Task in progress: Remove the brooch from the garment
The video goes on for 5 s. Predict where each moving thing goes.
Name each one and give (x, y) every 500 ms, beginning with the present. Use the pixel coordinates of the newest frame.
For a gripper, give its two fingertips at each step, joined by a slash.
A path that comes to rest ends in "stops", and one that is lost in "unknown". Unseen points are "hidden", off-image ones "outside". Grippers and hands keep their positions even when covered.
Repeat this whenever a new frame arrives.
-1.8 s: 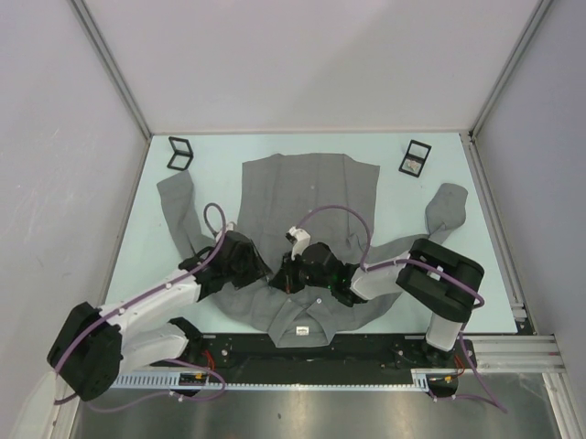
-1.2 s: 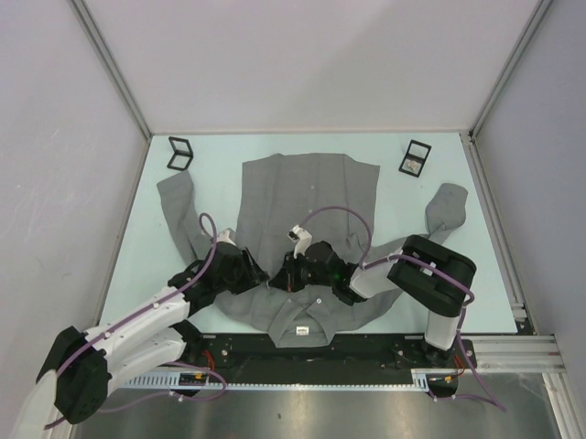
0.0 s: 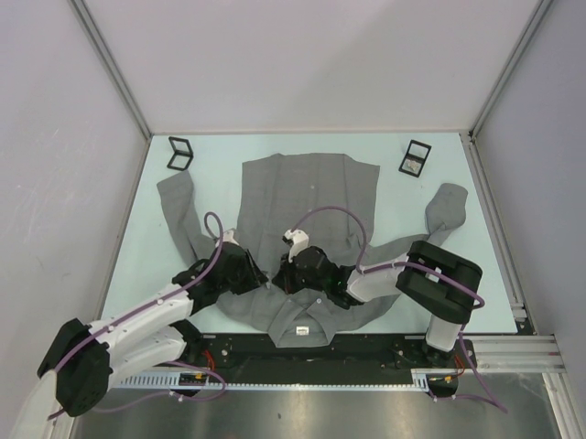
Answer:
robot's left gripper: (258, 281)/(266, 278) (259, 278)/(265, 276) (257, 274)/(267, 270) (260, 273)/(266, 271) (262, 274)/(265, 273) stops

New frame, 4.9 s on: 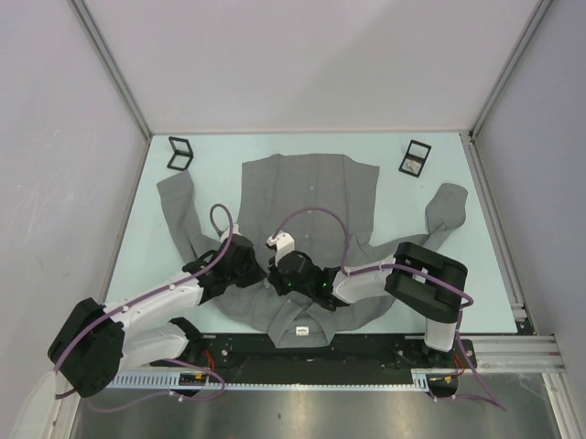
round blue brooch: (266, 282) (266, 282) (265, 281) (263, 282) (262, 284) hidden (261, 292) stops
robot's left gripper: (265, 274)/(265, 274) (266, 274)/(266, 274) (265, 274)/(265, 274) (263, 276)/(263, 276) (265, 278)/(265, 278) (265, 285)/(265, 285) (262, 280)/(262, 280) (246, 283)/(261, 278) (249, 291)/(258, 288) (257, 296)/(259, 296) (259, 295)/(259, 295)
robot's right gripper: (269, 279)/(269, 279) (269, 280)/(269, 280) (268, 279)/(268, 279) (267, 279)/(267, 279) (267, 281)/(267, 281) (264, 294)/(264, 294) (267, 288)/(267, 287) (275, 284)/(275, 283) (279, 283)/(280, 283) stops

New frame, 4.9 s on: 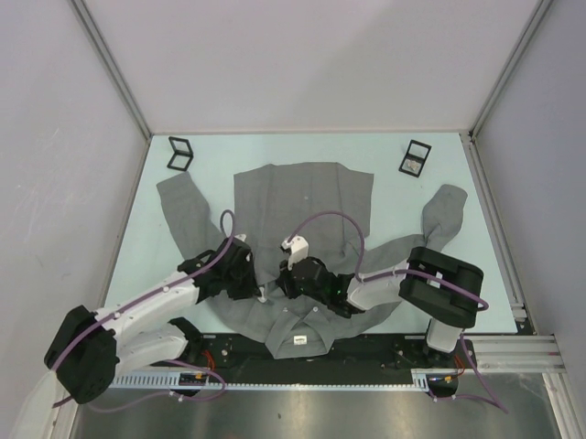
round blue brooch: (262, 294) (256, 285) (252, 274) (272, 244) (286, 251) (295, 259) stops
robot's left gripper: (260, 294)/(260, 294) (255, 295)/(255, 295) (248, 274)/(248, 274) (267, 243)/(267, 243) (287, 249)/(287, 249) (291, 258)/(291, 258) stops
robot's right gripper: (277, 280)/(278, 280) (278, 278)/(279, 278) (286, 275)/(289, 274) (284, 256)/(296, 250) (302, 272)/(308, 260) (300, 270)/(304, 262) (297, 266)/(299, 262) stops

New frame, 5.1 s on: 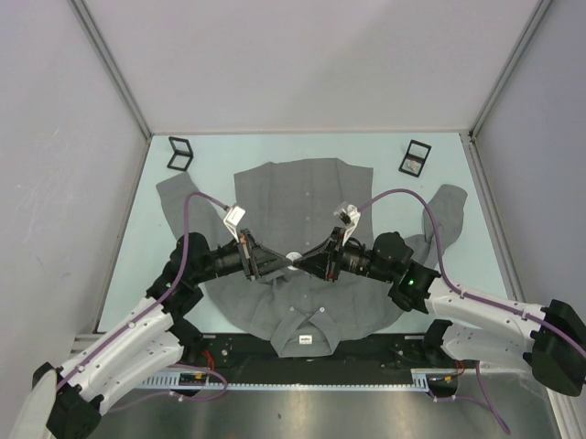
round blue brooch: (294, 261) (293, 260) (293, 257) (295, 258) (294, 258) (291, 258) (289, 257) (284, 255) (281, 253) (271, 246) hidden
robot's left gripper: (291, 261)/(291, 261) (289, 259)/(289, 259) (289, 257)/(289, 257) (291, 258)/(291, 258) (291, 258)/(291, 258) (288, 259)/(288, 259) (285, 258)/(285, 258) (281, 255)/(281, 255) (277, 253)/(277, 253) (269, 247)/(269, 247) (216, 209)/(216, 209)
robot's right gripper: (294, 262)/(294, 262) (291, 270)/(295, 264) (295, 270)/(297, 266) (294, 263)/(297, 259) (294, 260)/(294, 259) (292, 260)/(292, 260) (290, 258)/(290, 258) (286, 255)/(286, 255) (288, 252)/(292, 251) (303, 241)/(312, 238) (299, 195)/(309, 194)

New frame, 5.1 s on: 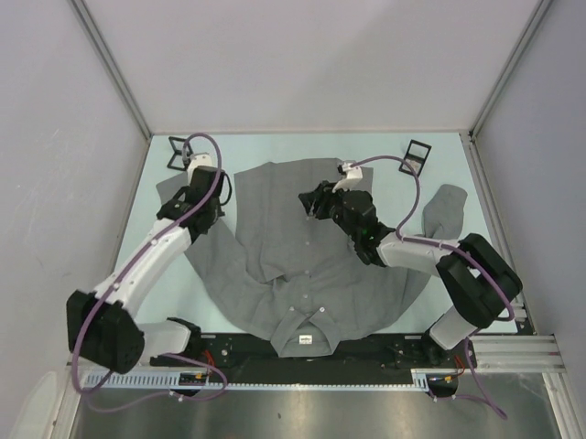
robot's left gripper: (205, 208)/(205, 208) (183, 183)/(183, 183) (172, 157)/(172, 157) (174, 158)/(174, 158) (175, 162)/(175, 162) (174, 156)/(174, 156) (176, 155)/(176, 155) (178, 155)/(178, 155) (178, 157)/(178, 157) stops
robot's right gripper: (300, 195)/(310, 194) (310, 194)/(319, 193) stops

